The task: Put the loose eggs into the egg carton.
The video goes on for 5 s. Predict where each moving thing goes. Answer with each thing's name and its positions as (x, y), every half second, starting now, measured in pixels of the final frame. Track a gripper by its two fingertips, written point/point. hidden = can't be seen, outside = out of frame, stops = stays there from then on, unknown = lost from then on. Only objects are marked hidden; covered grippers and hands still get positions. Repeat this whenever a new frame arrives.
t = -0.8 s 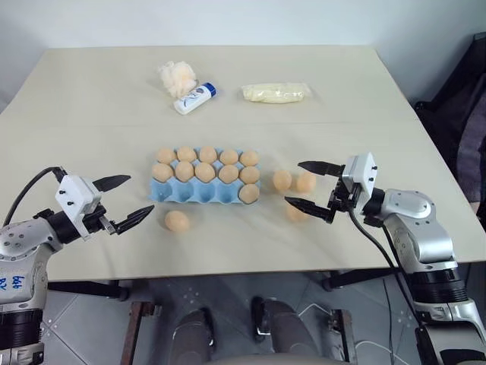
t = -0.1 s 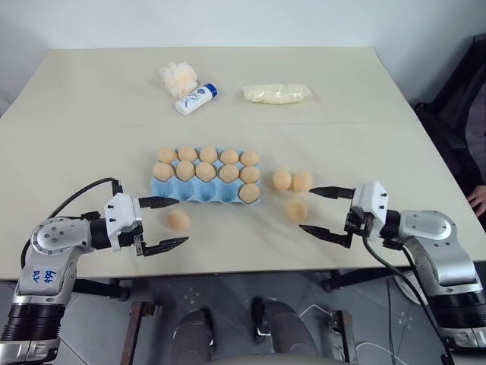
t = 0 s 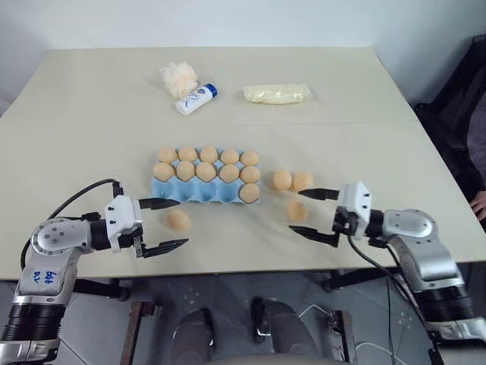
brown egg: (297, 211) (289, 216) (250, 190) (229, 187) (224, 191) (218, 192) (215, 193) (212, 194) (210, 194) stops
brown egg: (303, 182) (303, 182) hidden hidden (303, 182) (297, 182) (292, 183) (295, 174) (216, 169) (187, 189) (187, 196)
brown egg: (282, 180) (280, 180) hidden (284, 179) (280, 179) (275, 179) (272, 179) (268, 179) hidden hidden (266, 179)
brown egg: (178, 221) (177, 221) (176, 221) (178, 220) (176, 221) (171, 222) (168, 224) (165, 226) (163, 226) stops
left gripper: (181, 203)/(189, 240) (176, 204)/(187, 241) (160, 204)/(174, 238) (155, 198)/(172, 231) (186, 189)/(200, 223) (185, 191)/(199, 223) (173, 192)/(189, 222) (163, 196)/(181, 226) (131, 203)/(154, 227) (122, 202)/(148, 224) (154, 194)/(175, 220)
right gripper: (298, 192)/(289, 226) (279, 204)/(275, 223) (240, 178)/(233, 197) (250, 160)/(239, 190) (347, 190)/(324, 213) (322, 173)/(305, 198) (294, 173)/(281, 197) (293, 165)/(281, 185) (217, 160)/(206, 183) (183, 170)/(176, 202) (251, 171)/(239, 202)

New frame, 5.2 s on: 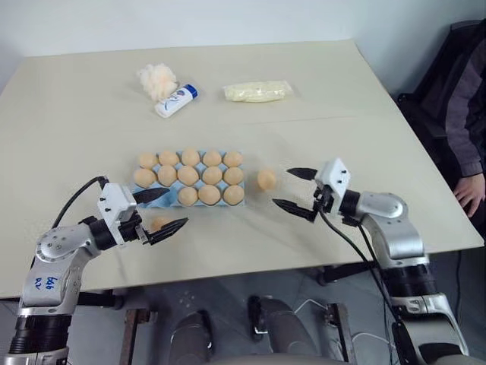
brown egg: (266, 179) (266, 179) (264, 179) (233, 170) (178, 171) (156, 191) (162, 198) (162, 198) (164, 197) (166, 196) (172, 194)
brown egg: (161, 227) (161, 227) (161, 227) (159, 229) (156, 230) (156, 230) (159, 229) (159, 229) (161, 228) (163, 228) (140, 206)
left gripper: (170, 190)/(188, 218) (176, 189)/(193, 218) (168, 190)/(187, 218) (131, 193)/(157, 216) (105, 203)/(136, 221) (100, 203)/(133, 221) (109, 202)/(140, 222) (109, 220)/(132, 246) (140, 215)/(161, 243) (163, 214)/(180, 233) (144, 193)/(161, 208)
right gripper: (286, 170)/(272, 200) (283, 163)/(268, 192) (264, 170)/(252, 187) (233, 159)/(223, 180) (177, 157)/(169, 185) (158, 173)/(153, 204) (186, 163)/(183, 203) (273, 192)/(269, 230) (273, 193)/(269, 232) (270, 189)/(266, 228) (265, 190)/(261, 229)

